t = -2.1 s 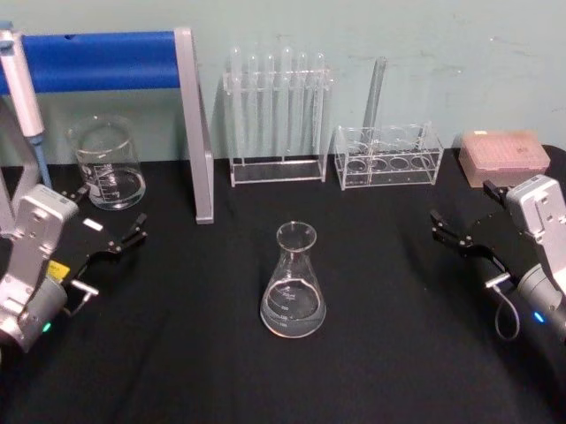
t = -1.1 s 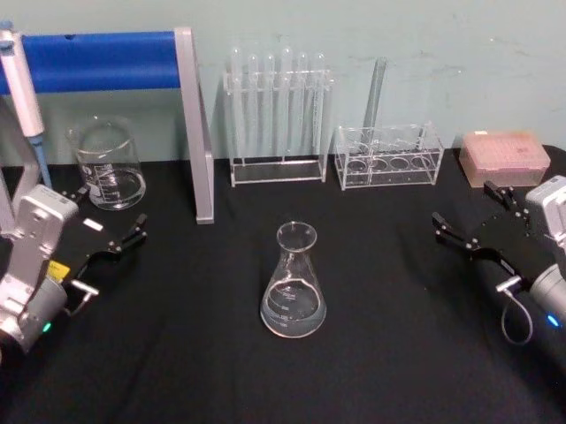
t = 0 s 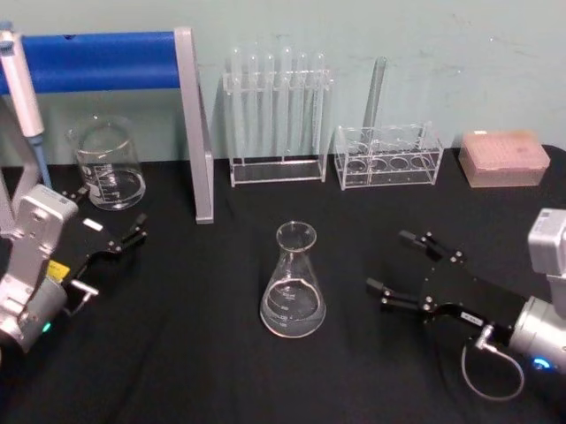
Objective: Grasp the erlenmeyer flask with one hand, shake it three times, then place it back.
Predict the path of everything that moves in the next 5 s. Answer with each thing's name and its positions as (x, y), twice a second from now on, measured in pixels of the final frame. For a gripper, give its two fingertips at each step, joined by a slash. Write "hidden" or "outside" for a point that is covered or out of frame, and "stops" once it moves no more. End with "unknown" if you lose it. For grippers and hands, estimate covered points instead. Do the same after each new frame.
glass erlenmeyer flask: (294, 284) (294, 284) (294, 284) (294, 284) (294, 284) (294, 284) (294, 284) (294, 284) (294, 284) (295, 269) (310, 220)
robot's right gripper: (375, 283)/(407, 238) (337, 287)/(365, 241) (308, 282)/(333, 235) (285, 276)/(309, 230) (276, 271)/(301, 227) (276, 271)/(301, 227) (276, 271)/(301, 227) (279, 262)/(295, 235) (282, 258)/(293, 238) (281, 248)/(293, 229) (315, 176)/(335, 162)

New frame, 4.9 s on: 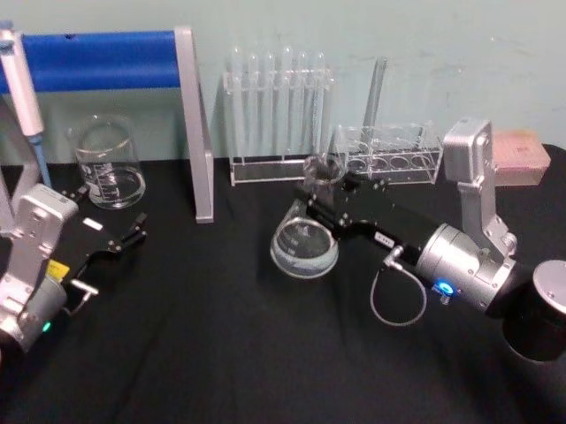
glass erlenmeyer flask: (310, 222) (313, 216) (317, 209) (321, 203) (266, 224) (329, 198) (403, 180) (376, 189) (290, 217) (332, 198) (355, 194)
robot's right gripper: (302, 193)/(319, 177) (381, 138)/(405, 128) (415, 135)/(441, 127) (314, 166)/(335, 151) (256, 194)/(275, 174) (319, 162)/(341, 147) (420, 143)/(445, 133) (370, 154)/(394, 141) (279, 185)/(299, 168) (317, 167)/(338, 151) (433, 144)/(459, 135)

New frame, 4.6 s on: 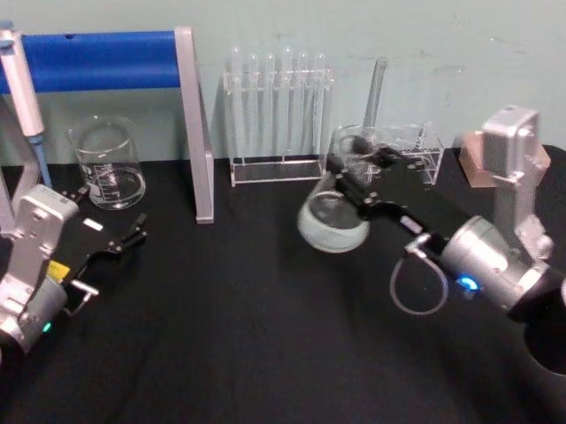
glass erlenmeyer flask: (341, 194) (358, 194) (376, 193) (394, 190) (412, 186) (431, 183) (401, 191) (350, 205) (310, 218) (308, 225) (309, 241)
robot's right gripper: (340, 159)/(362, 146) (444, 144)/(470, 135) (397, 152)/(422, 141) (287, 188)/(307, 171) (299, 179)/(320, 163) (421, 147)/(446, 137) (428, 151)/(454, 141) (331, 176)/(353, 162) (298, 185)/(319, 169) (298, 195)/(316, 178) (297, 210)/(314, 193)

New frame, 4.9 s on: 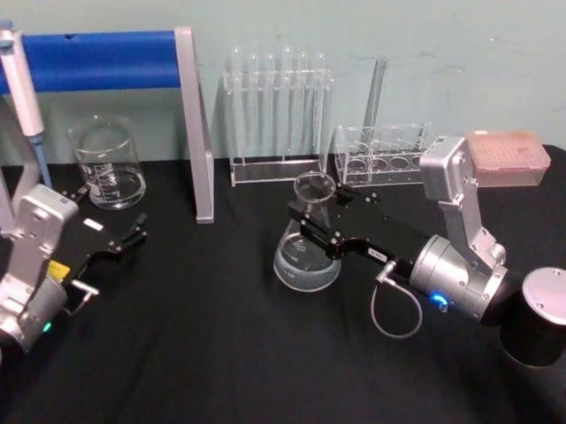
glass erlenmeyer flask: (310, 238) (305, 252) (301, 267) (297, 275) (296, 279) stops
robot's right gripper: (297, 208)/(315, 190) (291, 224)/(308, 206) (287, 239)/(303, 221) (284, 247)/(299, 228) (283, 252)/(297, 234) (282, 254)/(296, 236) (282, 255)/(296, 237) (279, 260)/(298, 236) (274, 269)/(305, 228) (275, 267)/(306, 227) (293, 274)/(325, 233)

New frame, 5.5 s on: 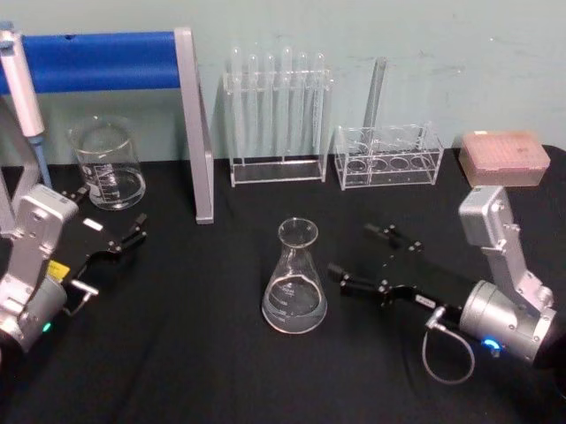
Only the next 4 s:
robot's right gripper: (334, 271)/(369, 232) (365, 192)/(413, 167) (373, 188)/(425, 173) (374, 218)/(423, 204) (371, 224)/(419, 208) stops

